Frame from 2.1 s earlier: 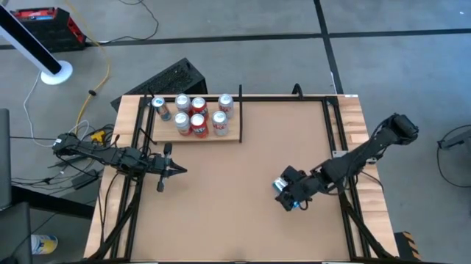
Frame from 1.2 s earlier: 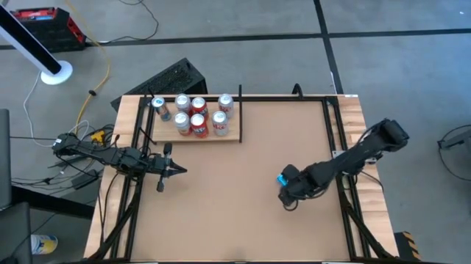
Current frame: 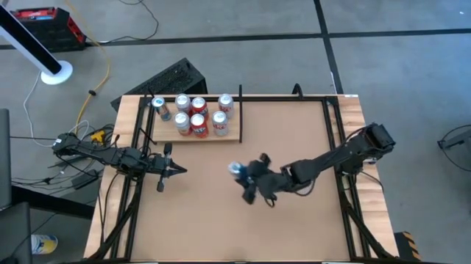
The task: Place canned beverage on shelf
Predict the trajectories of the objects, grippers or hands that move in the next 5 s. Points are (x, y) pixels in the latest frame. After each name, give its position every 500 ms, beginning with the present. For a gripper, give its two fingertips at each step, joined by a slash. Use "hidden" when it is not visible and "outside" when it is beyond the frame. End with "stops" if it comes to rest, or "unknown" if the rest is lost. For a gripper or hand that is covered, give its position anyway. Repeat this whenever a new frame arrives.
slim silver and blue can: (238, 172) (208, 156) (199, 161) (204, 162) (208, 164) stops
robot's left gripper: (187, 171)/(187, 171) (187, 171)/(187, 171) (187, 171)/(187, 171) (187, 171)/(187, 171) (187, 171)/(187, 171) (187, 172)/(187, 172) (187, 173)/(187, 173) (187, 174)/(187, 174) (186, 150)/(186, 150) (187, 151)/(187, 151) (190, 148)/(188, 157)
robot's right gripper: (236, 179)/(242, 169) (202, 162)/(207, 152) (195, 165)/(200, 155) (194, 168)/(201, 152) (204, 161)/(211, 143) (258, 167)/(263, 150) (269, 144)/(276, 137) (280, 120)/(280, 120) (277, 121)/(277, 121) (279, 115)/(279, 115) (282, 103)/(282, 103)

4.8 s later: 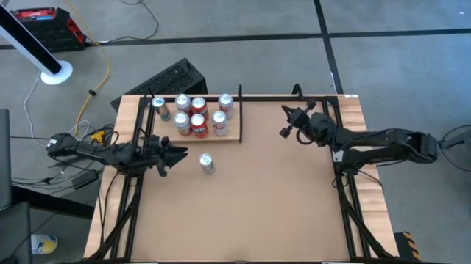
slim silver and blue can: (208, 164) (208, 164) (208, 164) (208, 164) (207, 163) (208, 161) (203, 161) (204, 161) (204, 162) (205, 163) (203, 177)
robot's left gripper: (188, 149)/(188, 154) (199, 145)/(199, 158) (212, 151)/(215, 165) (211, 151)/(215, 164) (210, 151)/(214, 164) (213, 151)/(218, 166) (211, 146)/(215, 163) (206, 148)/(211, 164) (207, 151)/(212, 166) (208, 152)/(212, 164) (210, 173)/(207, 185)

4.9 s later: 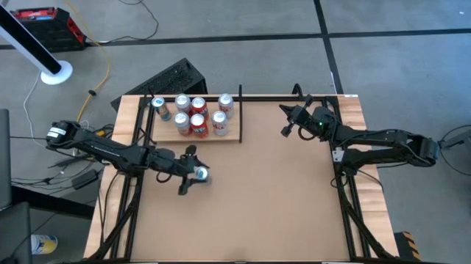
slim silver and blue can: (203, 175) (202, 186) stops
robot's left gripper: (210, 168)/(209, 179) (209, 180)/(205, 191) (212, 177)/(208, 191) (216, 173)/(211, 187) (204, 160)/(209, 173) (206, 173)/(216, 183) (201, 174)/(212, 186) (200, 178)/(211, 189) (200, 180)/(211, 191) (199, 183)/(210, 194) (199, 184)/(208, 192)

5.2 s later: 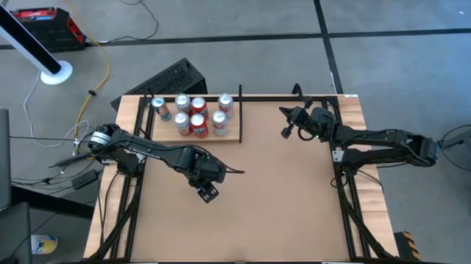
slim silver and blue can: (203, 187) (205, 189) (208, 191) (210, 192) (211, 191) (212, 190) (212, 191) stops
robot's left gripper: (201, 182)/(208, 191) (184, 162)/(187, 174) (201, 179)/(199, 191) (209, 184)/(204, 196) (210, 181)/(206, 194) (210, 180)/(207, 194) (213, 186)/(209, 199) (213, 187)/(208, 200) (214, 186)/(209, 200) (221, 183)/(219, 198) (220, 175)/(223, 191)

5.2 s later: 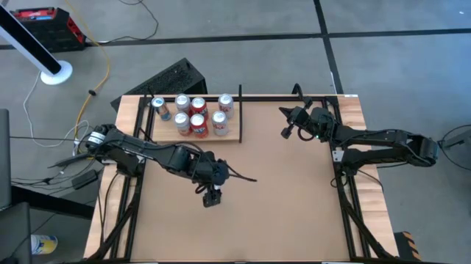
slim silver and blue can: (215, 194) (215, 194) (215, 194) (215, 194) (215, 194) (213, 194) (198, 172) (176, 147) (158, 129) (160, 122) (161, 122)
robot's left gripper: (220, 176)/(222, 193) (217, 179)/(219, 195) (216, 180)/(219, 197) (216, 184)/(218, 201) (215, 183)/(216, 200) (215, 187)/(216, 198) (209, 171)/(209, 183) (180, 142)/(182, 154) (154, 126)/(159, 137) (157, 119)/(161, 130) (155, 114)/(159, 124)

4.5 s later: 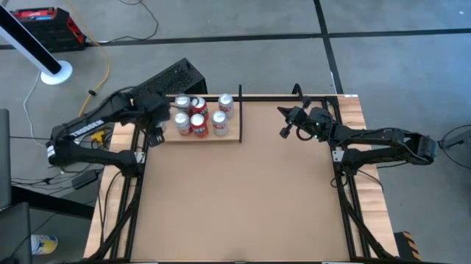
robot's left gripper: (157, 119)/(161, 130) (155, 114)/(159, 124) (157, 118)/(160, 127) (157, 120)/(160, 129) (157, 118)/(161, 130) (155, 116)/(160, 129) (154, 114)/(158, 127) (154, 104)/(160, 117) (166, 117)/(171, 129) (160, 128)/(160, 129) (158, 126)/(158, 126)

